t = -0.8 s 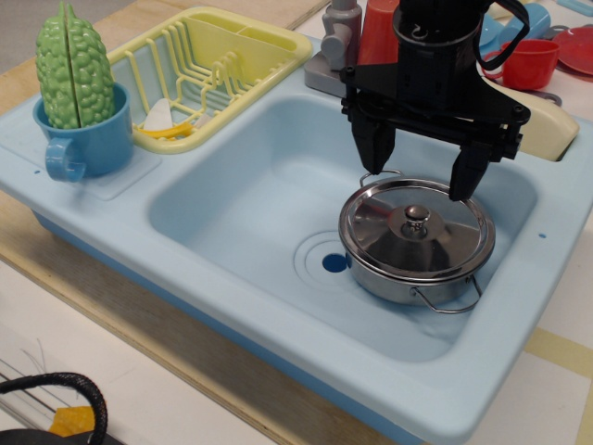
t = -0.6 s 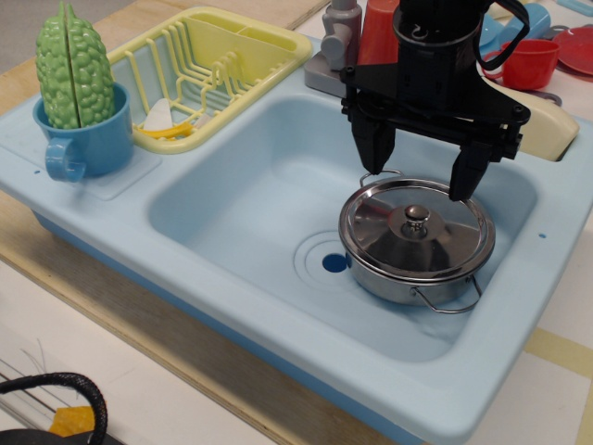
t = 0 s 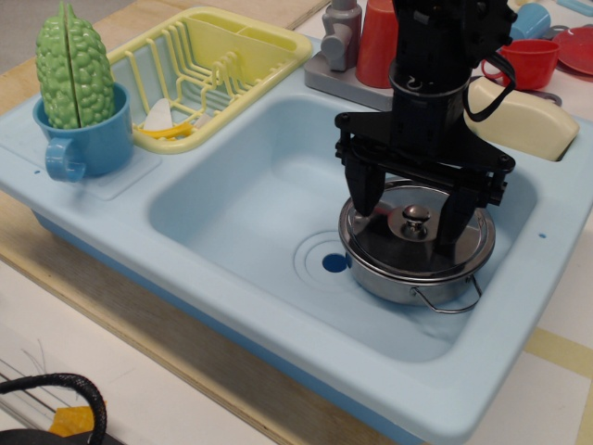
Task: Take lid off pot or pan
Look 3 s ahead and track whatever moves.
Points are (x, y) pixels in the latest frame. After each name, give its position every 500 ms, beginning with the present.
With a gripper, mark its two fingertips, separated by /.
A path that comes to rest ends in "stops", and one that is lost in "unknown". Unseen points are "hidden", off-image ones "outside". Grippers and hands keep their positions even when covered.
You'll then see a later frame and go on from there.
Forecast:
steel pot lid: (417, 229) (412, 229) (404, 214) (374, 184) (276, 180) (257, 195) (273, 263)
black robot gripper: (365, 215)/(445, 243) (380, 227)/(428, 241) (384, 218)/(414, 225) (355, 187)/(386, 194) (259, 184)/(290, 190) (242, 198)/(274, 205) (224, 217)/(269, 221)

